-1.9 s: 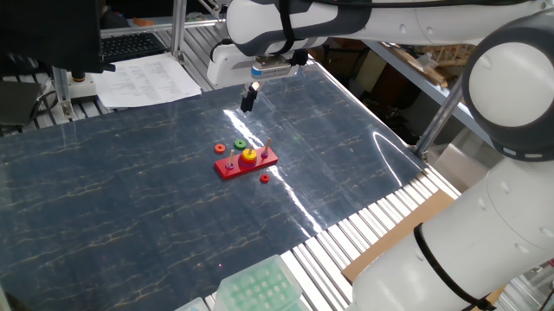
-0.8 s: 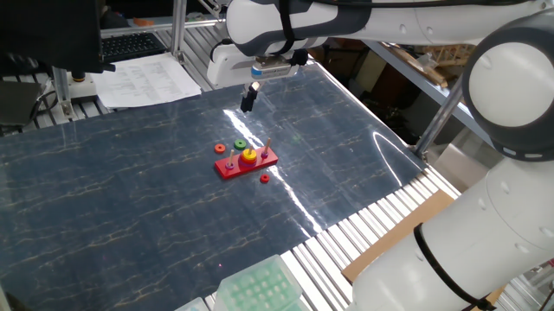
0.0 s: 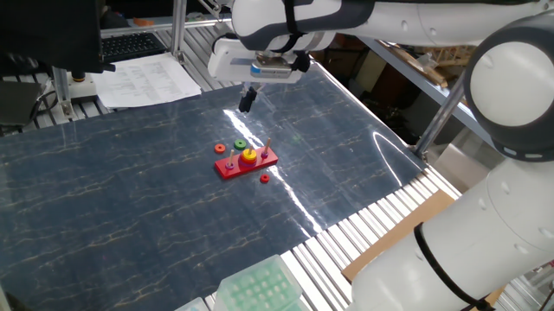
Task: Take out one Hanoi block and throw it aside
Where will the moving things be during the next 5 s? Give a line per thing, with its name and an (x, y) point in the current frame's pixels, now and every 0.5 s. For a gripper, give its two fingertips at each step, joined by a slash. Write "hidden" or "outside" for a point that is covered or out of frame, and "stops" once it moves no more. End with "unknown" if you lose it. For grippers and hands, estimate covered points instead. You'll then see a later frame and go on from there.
gripper: (243, 111)/(243, 111) (244, 111)/(244, 111) (244, 111)/(244, 111) (248, 108)/(248, 108) (251, 107)/(251, 107) (253, 105)/(253, 105) (252, 105)/(252, 105) (253, 105)/(253, 105) (254, 106)/(254, 106) stops

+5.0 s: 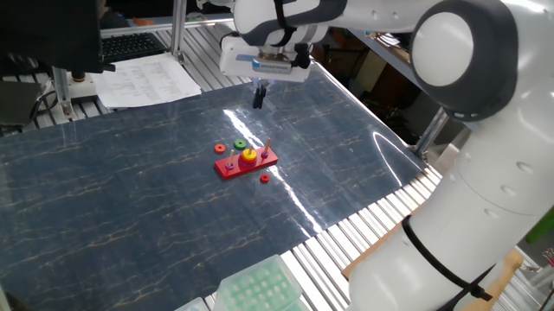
gripper: (256, 107)/(256, 107) (259, 112)/(259, 112) (257, 122)/(257, 122) (256, 130)/(256, 130) (255, 137)/(255, 137) (253, 140)/(253, 140) stops

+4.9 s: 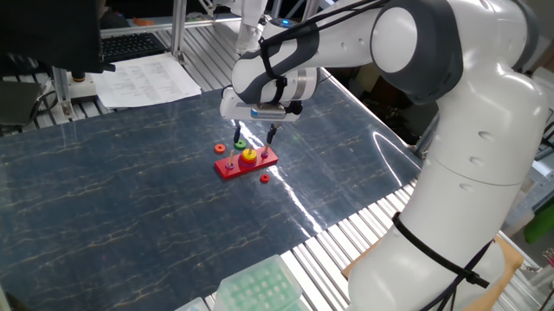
gripper: (252, 142)/(252, 142) (266, 144)/(237, 143) (265, 147)/(235, 146) (264, 151)/(235, 148) (264, 153)/(235, 150) (264, 157)/(235, 154) stops

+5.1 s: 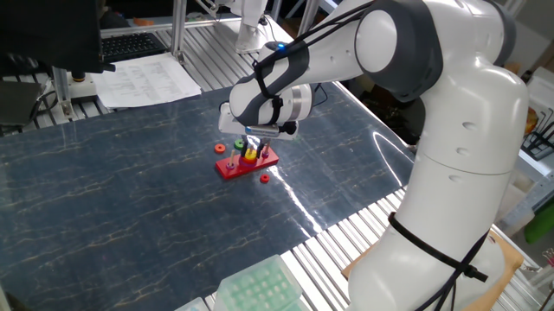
yellow Hanoi ring: (250, 155) (250, 155) (252, 150) (255, 146) (256, 142) (253, 137) (248, 134) (240, 136) (235, 139) (235, 145) (235, 149)
gripper: (264, 158)/(235, 155) (258, 157)/(241, 156) (256, 153)/(247, 152) (259, 149)/(249, 147) (260, 145)/(250, 144) (256, 141)/(246, 140) (251, 135)/(241, 134) (244, 138)/(234, 136) (239, 144)/(229, 142) (240, 150)/(229, 148) (240, 152)/(230, 151)

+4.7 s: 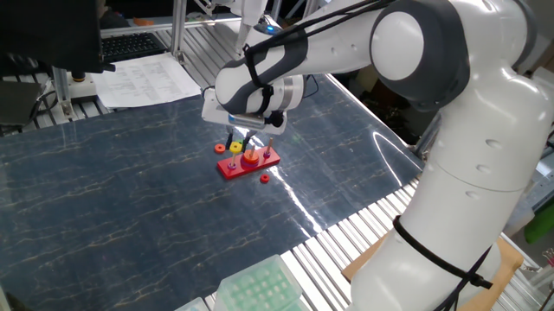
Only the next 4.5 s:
yellow Hanoi ring: (235, 148) (235, 150) (235, 153) (235, 155) (234, 155) (233, 164) stops
gripper: (240, 151)/(230, 149) (240, 153)/(229, 152) (240, 155)/(229, 154) (239, 158)/(229, 156) (239, 158)/(229, 157) (239, 158)/(229, 157) (240, 159)/(227, 157) (252, 156)/(221, 152) (260, 141)/(228, 139) (266, 128)/(235, 129)

